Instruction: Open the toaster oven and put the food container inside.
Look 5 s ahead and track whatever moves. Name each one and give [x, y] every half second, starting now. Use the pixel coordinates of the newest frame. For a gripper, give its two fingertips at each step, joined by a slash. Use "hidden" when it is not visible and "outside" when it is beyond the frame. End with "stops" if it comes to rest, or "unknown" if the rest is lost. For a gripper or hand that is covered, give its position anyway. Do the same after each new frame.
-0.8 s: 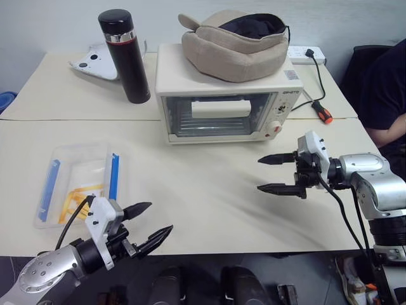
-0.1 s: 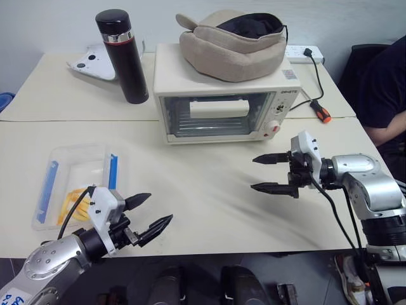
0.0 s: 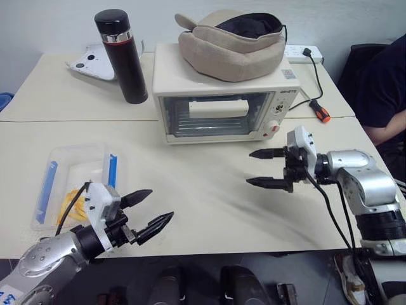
glass toaster oven door with white handle: [216, 116] [216, 116] [216, 125] [219, 131] [223, 136] [225, 144] [220, 159] [218, 165] stops
clear food container with blue clips and fries: [78, 185] [78, 185] [78, 185] [80, 183] [83, 181] [86, 180] [82, 183] [79, 185] [78, 185] [78, 185] [84, 190]
left gripper: [153, 190]/[174, 212] [143, 152]/[164, 184] [146, 121]/[163, 145] [166, 117]/[174, 129] [183, 121]/[184, 125] [183, 133]/[184, 137] [175, 158]/[176, 162] [124, 179]/[136, 194] [35, 232]/[62, 228] [51, 221]/[60, 223] [59, 216]/[62, 220]
right gripper: [249, 155]/[246, 180] [232, 118]/[224, 137] [236, 134]/[223, 154] [239, 142]/[224, 162] [249, 149]/[235, 171] [268, 159]/[261, 185] [267, 146]/[265, 176] [244, 140]/[249, 171] [225, 138]/[233, 167] [221, 141]/[230, 170] [225, 144]/[234, 173]

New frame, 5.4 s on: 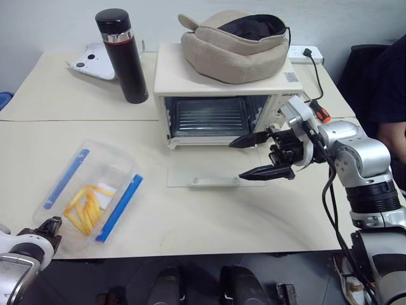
glass toaster oven door with white handle: [218, 165] [218, 165] [219, 165] [221, 165] [223, 165] [223, 165] [221, 165] [220, 165] [220, 165] [218, 165] [218, 144]
clear food container with blue clips and fries: [89, 196] [118, 181] [165, 166] [204, 154] [212, 154] [212, 154] [218, 138] [217, 119] [219, 111] stops
left gripper: [58, 217]/[62, 221] [88, 194]/[91, 199] [128, 165]/[130, 171] [164, 141]/[165, 146] [171, 132]/[173, 136] [156, 153]/[159, 156] [181, 155]/[183, 158] [196, 132]/[197, 136] [186, 136]/[187, 139] [153, 146]/[157, 176] [136, 140]/[142, 175]
right gripper: [228, 146]/[239, 176] [244, 142]/[249, 173] [262, 140]/[261, 169] [278, 139]/[271, 167] [279, 144]/[270, 167] [261, 160]/[259, 169] [236, 160]/[235, 164] [223, 139]/[223, 142] [234, 143]/[234, 146] [244, 191]/[243, 194] [265, 158]/[261, 164]

